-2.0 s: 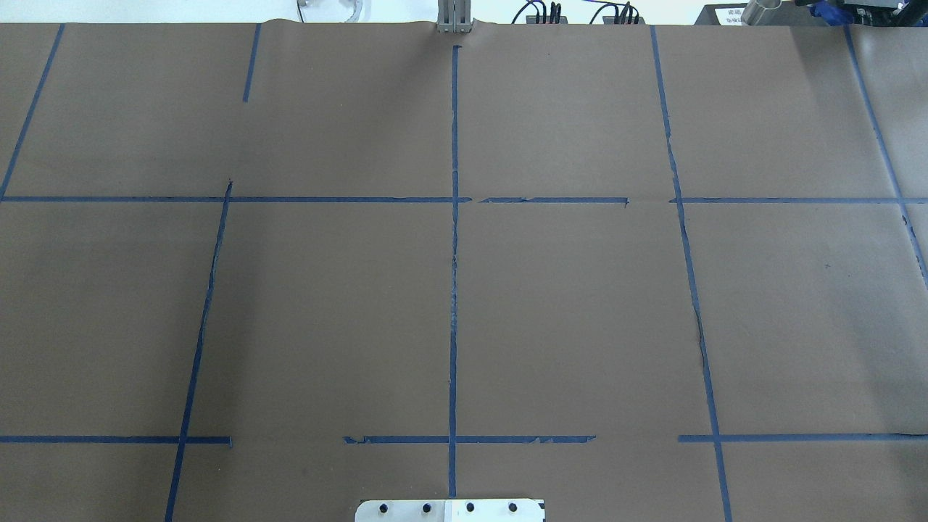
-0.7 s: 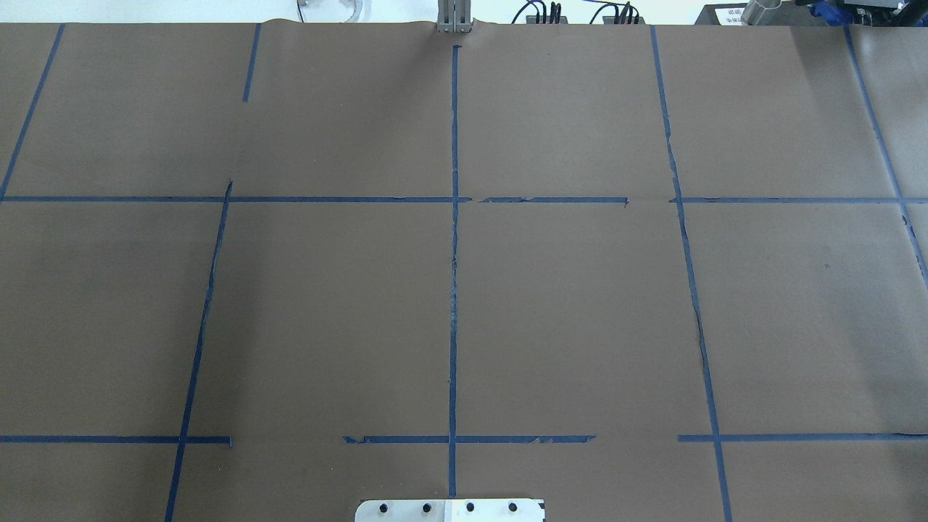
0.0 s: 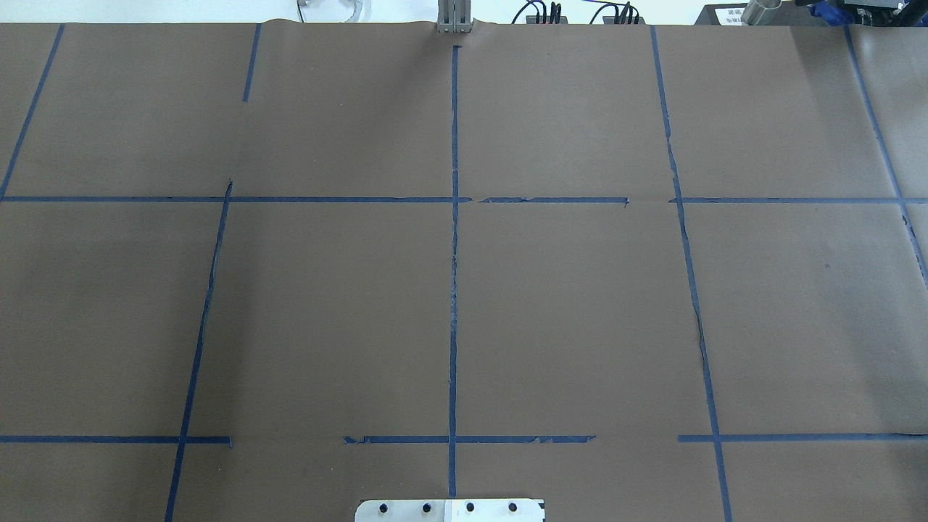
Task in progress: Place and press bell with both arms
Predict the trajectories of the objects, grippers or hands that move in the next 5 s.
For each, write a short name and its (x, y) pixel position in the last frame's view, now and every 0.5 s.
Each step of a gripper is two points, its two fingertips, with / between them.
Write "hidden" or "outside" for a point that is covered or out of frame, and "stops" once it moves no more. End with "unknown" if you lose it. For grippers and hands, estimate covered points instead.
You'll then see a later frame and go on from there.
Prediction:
blue call bell: hidden hidden hidden hidden hidden hidden hidden hidden hidden (84, 318) (165, 294)
robot's left gripper: outside outside outside outside outside outside outside outside outside (26, 344)/(55, 351) (191, 289)/(223, 290)

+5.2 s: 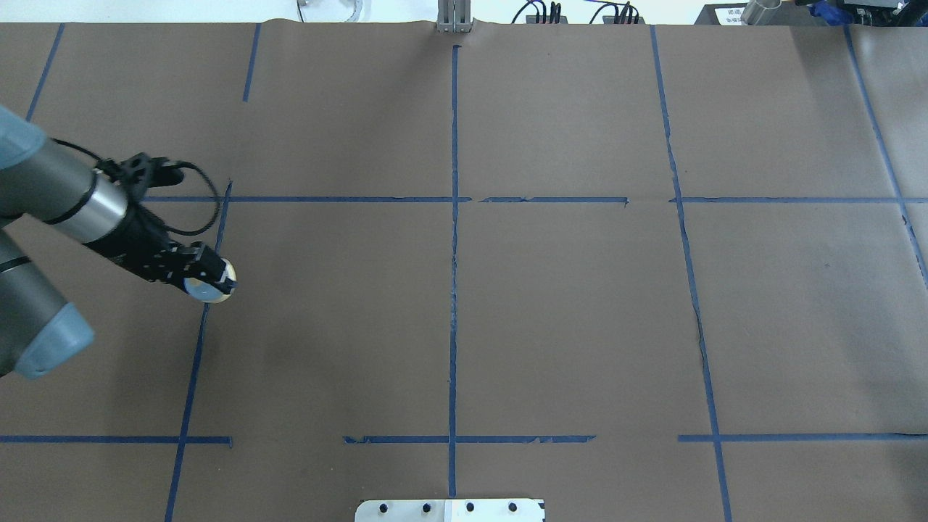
blue call bell: (210, 281) (396, 248) (449, 241) stops
robot's left gripper: (261, 282)/(296, 281) (387, 259)/(424, 251) (434, 254)/(470, 243) (436, 253)/(473, 242) (433, 247)/(483, 232) (384, 236)/(437, 215) (282, 245)/(337, 222) (195, 282)/(253, 266) (172, 296)/(232, 282) stops
robot's right gripper: outside outside outside outside outside (827, 230)/(881, 230) (578, 241)/(637, 247) (468, 241)/(491, 245) (450, 233)/(450, 233) (447, 229)/(447, 229) (444, 228)/(444, 228)

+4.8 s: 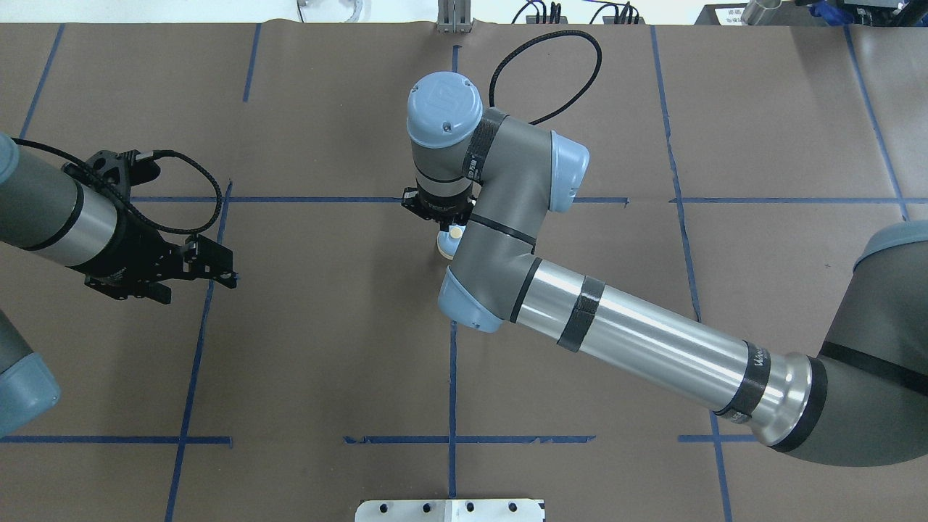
robot's left gripper: (173, 295)/(233, 281) (173, 296)/(233, 282) (174, 296)/(234, 282) (175, 296)/(235, 282) (175, 296)/(235, 282) (175, 297)/(235, 282) (189, 302)/(248, 290) (277, 283)/(336, 274) (394, 258)/(450, 246) (411, 242)/(467, 231) (286, 205)/(347, 208)
robot's right gripper: (444, 228)/(444, 228) (445, 229)/(445, 229) (449, 232)/(449, 232) (454, 234)/(454, 234) (456, 238)/(456, 238) (470, 230)/(470, 230) (549, 216)/(549, 216) (669, 208)/(683, 209) (748, 220)/(803, 217) (760, 225)/(819, 220) (795, 204)/(854, 198)

